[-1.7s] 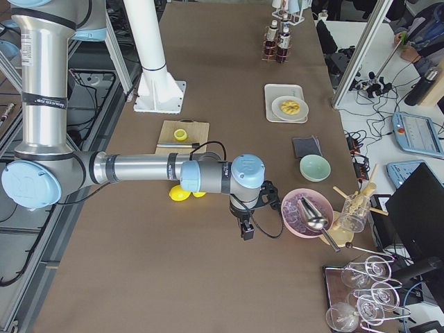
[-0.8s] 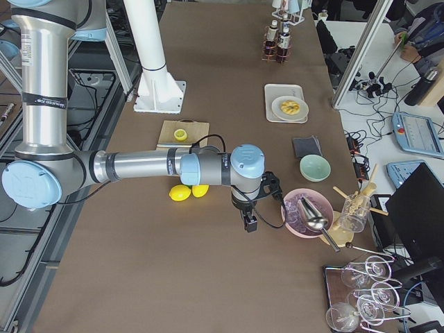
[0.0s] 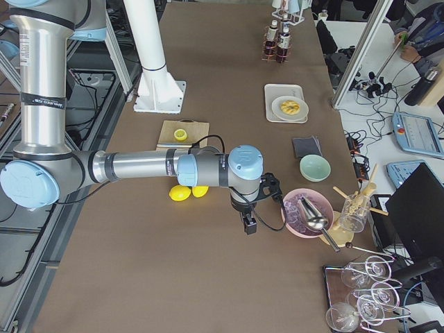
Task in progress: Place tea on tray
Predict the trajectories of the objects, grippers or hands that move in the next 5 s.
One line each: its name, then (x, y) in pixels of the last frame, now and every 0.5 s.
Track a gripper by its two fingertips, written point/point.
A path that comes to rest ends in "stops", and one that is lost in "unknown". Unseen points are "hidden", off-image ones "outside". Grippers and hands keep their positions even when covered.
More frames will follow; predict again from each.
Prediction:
robot's left gripper: outside outside outside outside outside outside outside outside (258, 2)/(257, 7) (266, 16)/(265, 22) (271, 20)/(270, 27)

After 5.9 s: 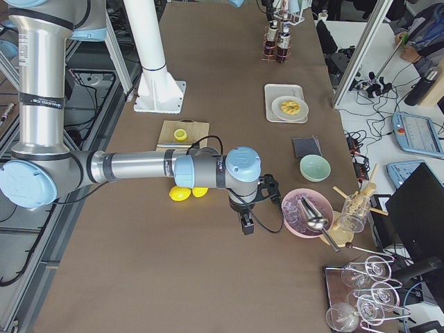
tea bottle with white cap: (271, 40) (271, 40) (271, 39) (272, 39) (272, 30) (271, 18) (271, 8) (263, 25) (256, 43) (249, 64) (245, 76)
robot's left gripper: (273, 22)/(272, 27) (273, 22)/(273, 26) (275, 21)/(274, 26) (276, 23)/(276, 26) (281, 11)/(281, 13) outside outside outside (263, 19)/(262, 22) (256, 47)/(255, 50) (249, 61)/(248, 65)

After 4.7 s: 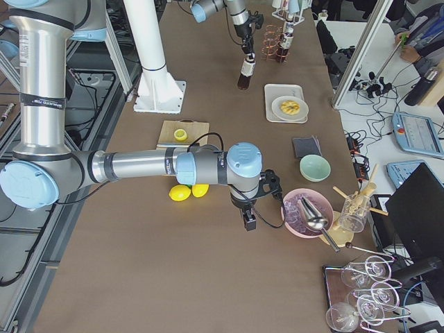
tea bottle with white cap: (246, 73) (244, 78) (242, 84) (241, 86) stops
robot's left gripper: (253, 54)/(252, 57) (248, 65)/(247, 69) (246, 69)/(245, 72) (247, 69)/(245, 72) (247, 68)/(245, 71) (250, 58)/(247, 66) (255, 38)/(251, 46) (262, 15)/(256, 23) outside/(262, 5) stops
robot's right gripper: (240, 202)/(248, 225) (240, 202)/(248, 225) (239, 202)/(247, 226) (239, 202)/(247, 226) (240, 200)/(248, 224) (248, 190)/(256, 213) (260, 137)/(264, 157) (255, 97)/(255, 112) (247, 70)/(245, 83) (247, 63)/(245, 74) (244, 68)/(243, 76)

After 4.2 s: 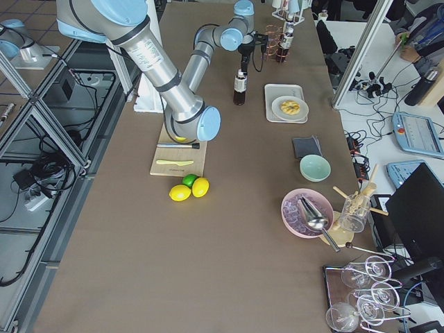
tea bottle with white cap: (240, 88) (240, 88) (240, 88) (240, 88) (249, 83) (261, 78) (272, 77) (283, 77) (289, 77) stops
robot's left gripper: outside/(262, 4) outside/(263, 3) outside/(263, 2) outside/(263, 2) outside/(262, 2) outside/(259, 2) outside outside outside outside outside
robot's right gripper: (247, 65)/(245, 77) (247, 64)/(244, 75) (244, 69)/(242, 76) (241, 71)/(240, 78) (243, 71)/(242, 74) (262, 60)/(262, 64) (282, 57)/(282, 60) (289, 60)/(290, 64) (289, 61)/(290, 67) (285, 57)/(287, 68) (281, 86)/(286, 99)

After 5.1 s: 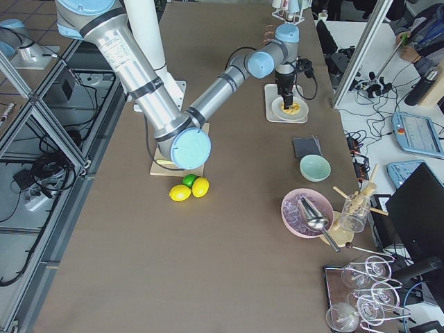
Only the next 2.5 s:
robot's right gripper: (279, 97)/(285, 111) (267, 148)/(275, 167) (252, 187)/(261, 208) (244, 207)/(253, 231) stops

